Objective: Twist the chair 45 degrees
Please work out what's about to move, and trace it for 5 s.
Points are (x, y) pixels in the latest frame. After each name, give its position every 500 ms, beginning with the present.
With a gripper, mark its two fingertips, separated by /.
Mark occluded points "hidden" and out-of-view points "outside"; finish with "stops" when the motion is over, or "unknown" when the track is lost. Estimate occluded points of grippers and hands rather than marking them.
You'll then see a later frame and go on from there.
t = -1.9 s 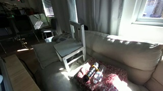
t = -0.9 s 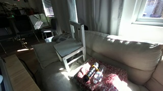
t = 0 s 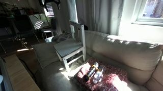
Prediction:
gripper: (59, 10)/(49, 12) (65, 13)/(55, 16) (77, 17)/(70, 23) (81, 17)/(74, 23) (80, 22)/(73, 27) (81, 22)/(75, 28) (82, 24)/(77, 30) (83, 23)/(79, 30) (83, 26)/(80, 30) (82, 29)/(81, 29) (84, 27)/(83, 28)

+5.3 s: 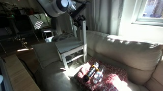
small white wooden chair: (73, 45) (73, 44) (73, 44) (72, 46) (74, 44) (77, 40) (76, 37) (74, 37) (76, 38) (74, 39) (72, 41)
gripper: (83, 26)/(83, 27) (83, 26)/(82, 26) (83, 26)/(82, 27) (83, 28)/(82, 28) (84, 25)/(83, 26) (85, 20)/(85, 20) (89, 15)/(88, 15) (84, 16)/(83, 16) (85, 15)/(84, 16) (78, 18)/(77, 19) (72, 23)/(71, 24)

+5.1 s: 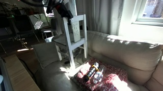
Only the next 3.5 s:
small white wooden chair: (72, 42) (73, 44) (73, 45) (73, 49) stops
gripper: (72, 25)/(71, 26) (73, 29)/(73, 30) (74, 31)/(74, 32) (77, 28)/(74, 31) (76, 25)/(72, 29) (78, 18)/(72, 23) (77, 6)/(68, 10) outside

